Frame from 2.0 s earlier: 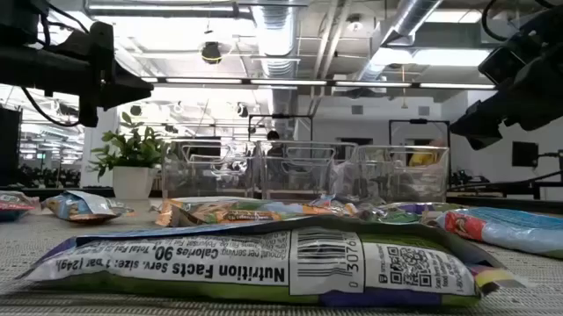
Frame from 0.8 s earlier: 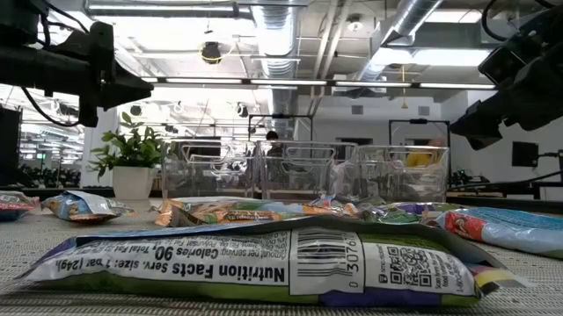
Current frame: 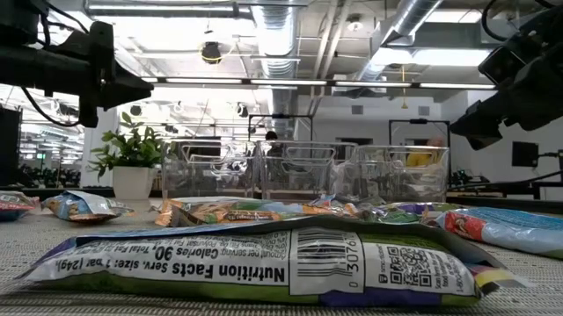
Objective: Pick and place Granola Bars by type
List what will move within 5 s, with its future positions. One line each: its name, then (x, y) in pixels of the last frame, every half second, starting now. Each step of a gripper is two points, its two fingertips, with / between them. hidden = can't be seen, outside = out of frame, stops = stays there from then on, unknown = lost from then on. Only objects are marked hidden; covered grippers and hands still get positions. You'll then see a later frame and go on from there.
blue and orange granola bar: (86, 207) (86, 207) (86, 207) (86, 207) (86, 207) (86, 207) (86, 207) (88, 207) (88, 207) (134, 199) (240, 104)
robot's left gripper: (151, 94)/(153, 90) (151, 80)/(151, 72) (139, 42)/(137, 32) (129, 44)/(123, 34) (106, 97)/(94, 93) (118, 123)/(105, 123) (117, 156)/(76, 155) (108, 210)/(69, 215) (93, 215)/(68, 218) (117, 211)/(104, 212) (244, 113)/(238, 107)

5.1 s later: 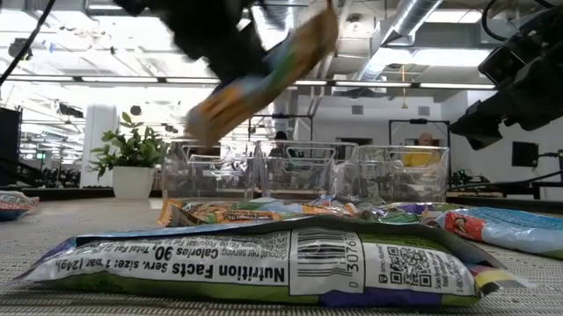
blue and orange granola bar: (264, 81) (342, 6) (342, 23) (321, 66) (308, 108) (305, 137) (304, 164) (304, 191) (304, 197) stops
robot's left gripper: (280, 79)/(275, 72) outside (356, 24)/(359, 19) (311, 81)/(313, 79) (304, 108)/(306, 106) (310, 159)/(311, 158) (312, 158)/(315, 157) (324, 127)/(328, 125) (349, 35)/(355, 29) (345, 35)/(350, 27) (256, 67)/(256, 52)

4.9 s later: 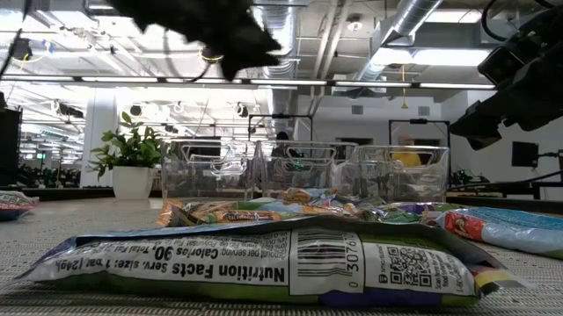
blue and red granola bar: (13, 205) (13, 205) (13, 205) (13, 205) (13, 205) (13, 205) (14, 204) (15, 202) (26, 174) (125, 70) (217, 9)
robot's left gripper: (281, 61)/(283, 48) (158, 71)/(146, 48) (50, 60)/(7, 32) outside (10, 130)/outside (11, 190)/outside (24, 208)/outside (18, 210)/outside (19, 199)/(9, 201) (136, 61)/(129, 59) outside

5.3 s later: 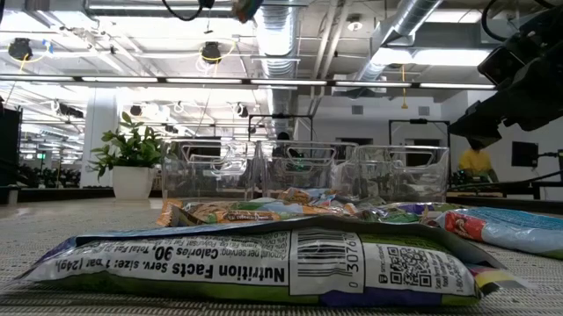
blue and red granola bar: (248, 5) (235, 41) (234, 90) (233, 140) (223, 176) (215, 191) stops
robot's left gripper: outside (236, 47)/(238, 47) (236, 71)/(238, 71) (234, 154)/(234, 154) (222, 170)/(223, 171) (227, 155)/(230, 156) (254, 76)/(260, 71) (264, 51)/(269, 43) outside outside outside

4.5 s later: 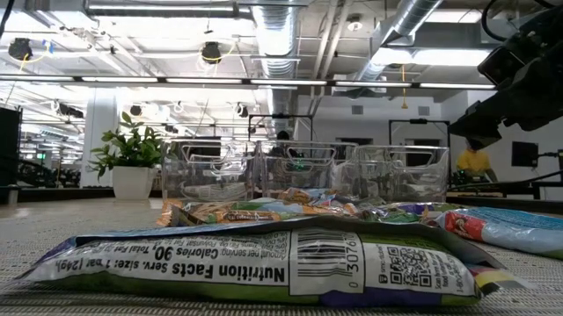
green and purple granola bar: (268, 263) (268, 263) (268, 263) (268, 263) (268, 263) (272, 264) (278, 264) (273, 264) (257, 264) (240, 264) (223, 263)

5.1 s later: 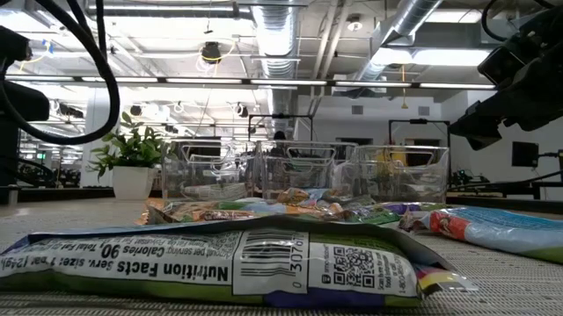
blue and red granola bar: hidden hidden hidden hidden hidden hidden hidden (277, 75) (256, 103) (231, 131) (217, 142)
robot's left gripper: outside outside outside outside outside outside outside (283, 71)/(285, 68) (253, 102)/(256, 101) (216, 141)/(218, 141) (208, 146)/(210, 146)

